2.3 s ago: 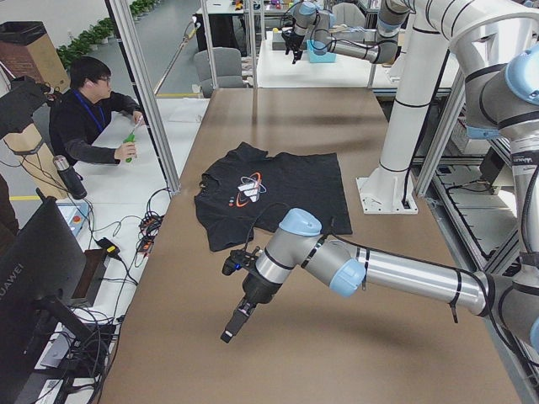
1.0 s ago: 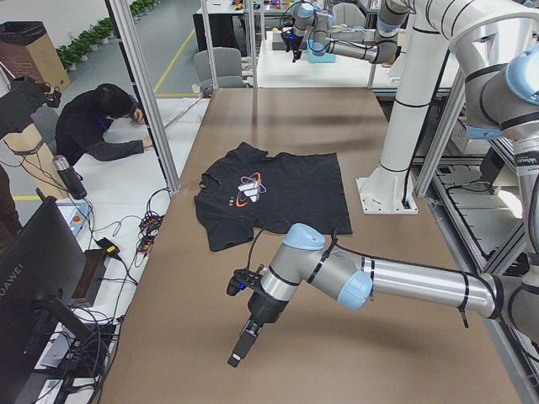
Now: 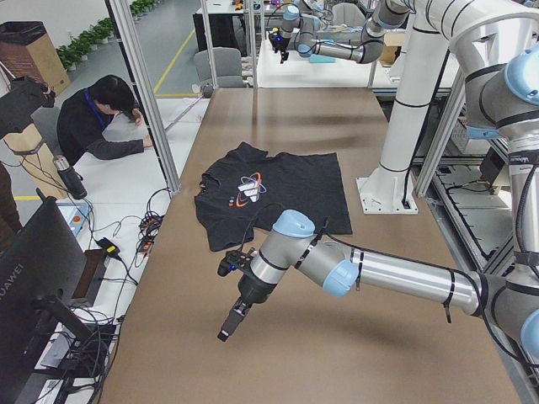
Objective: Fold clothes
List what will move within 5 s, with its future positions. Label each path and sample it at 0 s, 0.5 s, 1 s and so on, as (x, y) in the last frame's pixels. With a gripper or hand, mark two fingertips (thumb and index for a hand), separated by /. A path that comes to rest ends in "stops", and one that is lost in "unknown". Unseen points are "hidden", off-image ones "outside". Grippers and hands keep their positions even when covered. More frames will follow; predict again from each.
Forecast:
left gripper: (221, 340)/(221, 337) (211, 308)/(210, 304) (200, 275)/(200, 272) (191, 246)/(191, 243) (190, 238)/(190, 236) (190, 231)/(190, 228) stops
right gripper: (281, 63)/(282, 61) (268, 83)/(269, 82) (255, 104)/(256, 102) (244, 123)/(245, 121) (245, 134)/(247, 132) (246, 146)/(248, 143) (246, 146)/(248, 144) (246, 147)/(247, 145) (243, 146)/(244, 144) (239, 144)/(240, 142) (238, 150)/(239, 149)
hand on the left: (151, 136)/(155, 138) (147, 130)/(152, 134) (143, 125)/(148, 129) (140, 121)/(146, 125) stops

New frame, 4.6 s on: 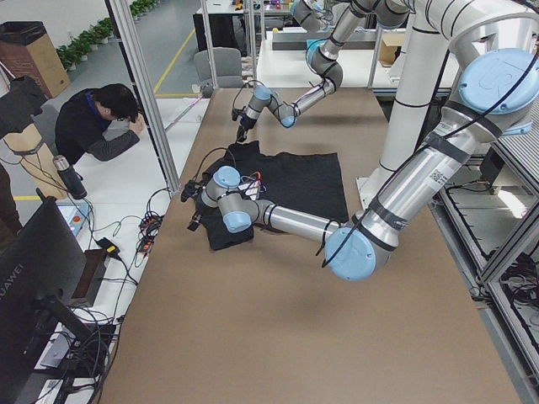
left gripper: (190, 231)/(190, 227) (190, 232)/(190, 228) (191, 232)/(191, 229) (195, 232)/(195, 229) (198, 232)/(198, 229) (202, 235)/(202, 231) (209, 247)/(209, 242) (214, 253)/(214, 248) (215, 251)/(215, 248) (214, 244)/(214, 242) (213, 236)/(213, 233)
right gripper: (238, 143)/(239, 141) (238, 153)/(239, 152) (238, 160)/(239, 158) stops

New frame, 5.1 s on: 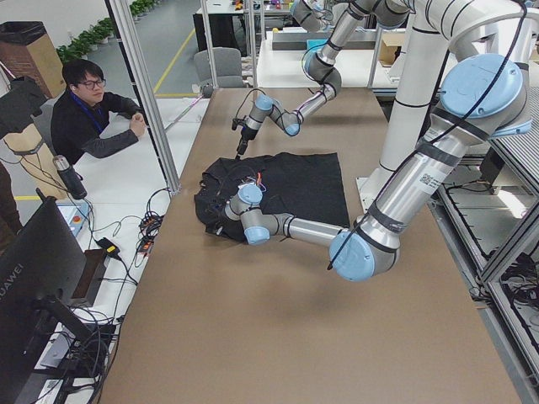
left gripper: (212, 234)/(212, 231) (224, 214)/(224, 211) (236, 194)/(236, 191) (232, 190)/(233, 187) (226, 189)/(227, 186) (223, 189)/(224, 185) (232, 191)/(232, 187) (240, 193)/(240, 189) (251, 198)/(250, 194) (265, 208)/(263, 204) (279, 218)/(277, 214)
right gripper: (237, 160)/(237, 157) (237, 160)/(238, 157) (238, 159)/(239, 157) (239, 159)/(239, 156) (239, 158)/(240, 156) (242, 156)/(243, 154) (252, 149)/(253, 147) (262, 142)/(264, 140) (278, 139)/(279, 137) (301, 144)/(303, 142) (324, 149)/(326, 146)

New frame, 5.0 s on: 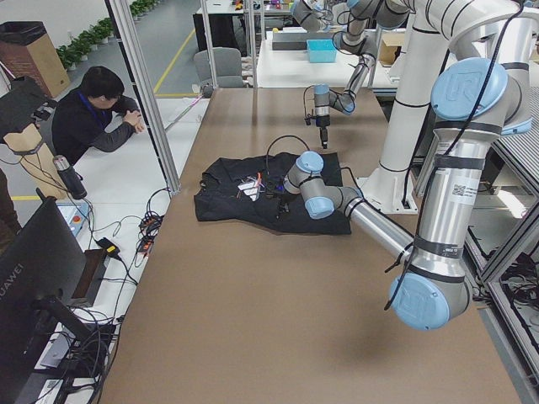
left gripper: (279, 218)/(277, 214) (282, 219)/(280, 214) (283, 217)/(281, 212) (286, 214)/(284, 210) (305, 213)/(303, 209) (331, 222)/(329, 218) (346, 231)/(343, 227) (349, 237)/(346, 232) (350, 237)/(347, 232) (349, 225)/(347, 224) (350, 211)/(349, 209)
right gripper: (324, 149)/(326, 146) (331, 154)/(333, 152) (332, 154)/(334, 152) (334, 155)/(334, 153) (334, 154)/(334, 152) (332, 152)/(333, 150) (331, 151)/(331, 150) (330, 151)/(331, 149) (329, 151)/(330, 149) (329, 150)/(330, 148) (330, 144)/(331, 142)

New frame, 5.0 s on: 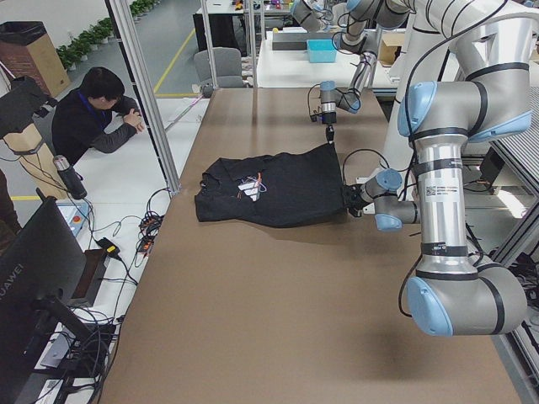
black printed T-shirt: (275, 189) (294, 182) (311, 177) (302, 181) (293, 184) (287, 185) (282, 185) (278, 185) stops
left gripper: (350, 211)/(349, 210) (362, 191)/(361, 189) (371, 173)/(369, 170) (350, 178)/(348, 175) (329, 183)/(328, 180) (309, 190)/(308, 188) (290, 198)/(289, 196) (272, 206)/(271, 203) (267, 207)/(266, 204) (263, 209)/(261, 204) (259, 209)/(258, 205)
right gripper: (330, 144)/(331, 142) (343, 125)/(344, 124) (352, 109)/(353, 107) (332, 113)/(334, 111) (313, 117)/(314, 115) (296, 121)/(297, 119) (280, 124)/(281, 123) (266, 128)/(267, 127) (262, 131)/(263, 130) (258, 135)/(260, 133) (262, 139)/(265, 137)

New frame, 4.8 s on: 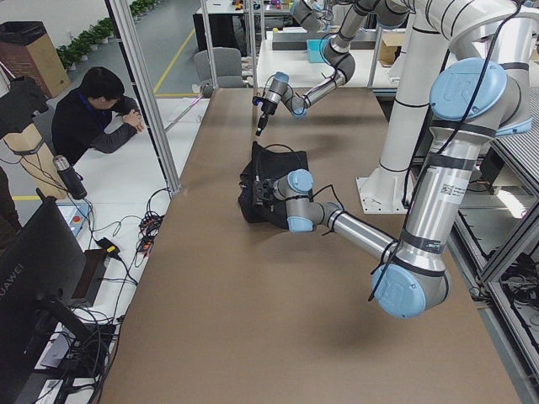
black printed T-shirt: (276, 188) (276, 189) (276, 190) (276, 191) (276, 191) (277, 192) (285, 193) (296, 194) (302, 194) stops
left gripper: (260, 210)/(259, 205) (259, 209)/(257, 205) (257, 209)/(256, 206) (255, 209)/(254, 206) (255, 209)/(254, 206) (255, 209)/(254, 206) (255, 210)/(254, 208) (254, 212)/(252, 209) (259, 217)/(257, 214) (273, 227)/(271, 224) (287, 238)/(284, 234)
right gripper: (256, 136)/(259, 135) (269, 141)/(271, 139) (282, 146)/(284, 144) (294, 151)/(296, 149) (300, 151)/(302, 150) (309, 153)/(310, 151) (328, 159)/(329, 158) (348, 168)/(351, 166) (353, 170)/(356, 168) (331, 162)/(333, 161) (308, 155)/(311, 154)

